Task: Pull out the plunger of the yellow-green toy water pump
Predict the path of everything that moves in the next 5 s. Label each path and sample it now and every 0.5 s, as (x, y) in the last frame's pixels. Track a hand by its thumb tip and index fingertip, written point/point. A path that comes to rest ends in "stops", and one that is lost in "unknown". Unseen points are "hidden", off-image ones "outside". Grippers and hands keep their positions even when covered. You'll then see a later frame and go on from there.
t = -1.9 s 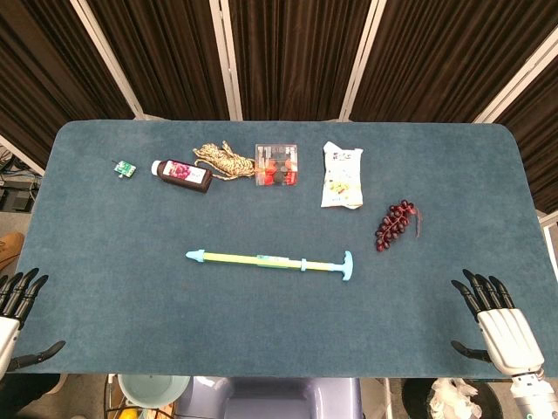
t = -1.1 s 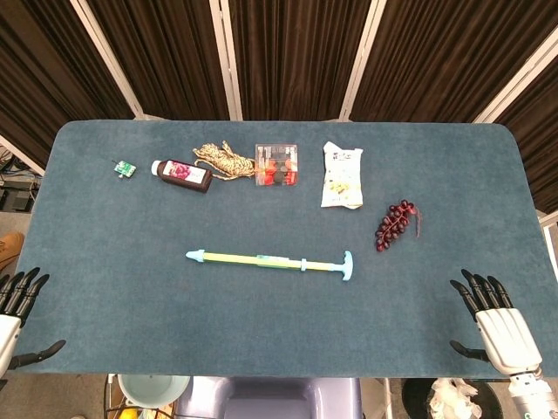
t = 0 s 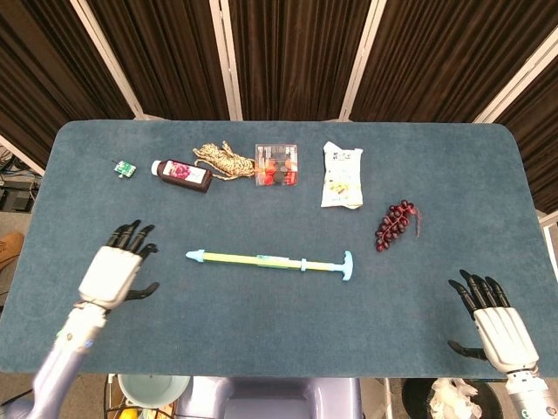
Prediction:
yellow-green toy water pump: (270, 262) (270, 262) (270, 262) (270, 262) (271, 260) (272, 255) (278, 277) (287, 282) stops
left robot hand: (159, 284)/(157, 251) (187, 270)/(186, 241) (208, 267)/(208, 240) (214, 267)/(214, 242) (218, 267)/(219, 245) (223, 277)/(225, 255) (228, 293)/(232, 269) (238, 296)/(242, 272) stops
right robot hand: (448, 341)/(449, 280) (446, 340)/(448, 279) (447, 340)/(450, 278) (447, 339)/(451, 278) (447, 339)/(451, 278) (446, 338)/(449, 280) (438, 333)/(441, 288) (411, 313)/(416, 275) (381, 304)/(388, 273) (357, 298)/(363, 272) (346, 295)/(353, 272)

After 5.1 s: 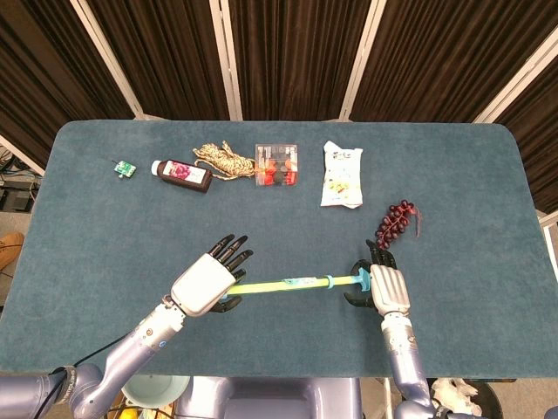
yellow-green toy water pump: (289, 285) (290, 286) (290, 288) (291, 286) (294, 281) (298, 279) (305, 275) (316, 270) (322, 268) (324, 272) (329, 290)
left robot hand: (241, 298)/(245, 273) (242, 298)/(246, 273) (241, 297)/(244, 273) (239, 296)/(241, 271) (233, 295)/(235, 270) (226, 296)/(228, 271) (215, 297)/(216, 272) (197, 296)/(197, 271) (192, 293)/(191, 269) (190, 297)/(192, 267) (179, 309)/(193, 254)
right robot hand: (344, 294)/(352, 272) (345, 294)/(354, 275) (346, 294)/(352, 279) (352, 291)/(358, 276) (366, 284)/(374, 269) (382, 278)/(391, 263) (404, 270)/(413, 254) (434, 263)/(444, 248) (446, 262)/(458, 247) (447, 266)/(461, 245) (439, 276)/(460, 232)

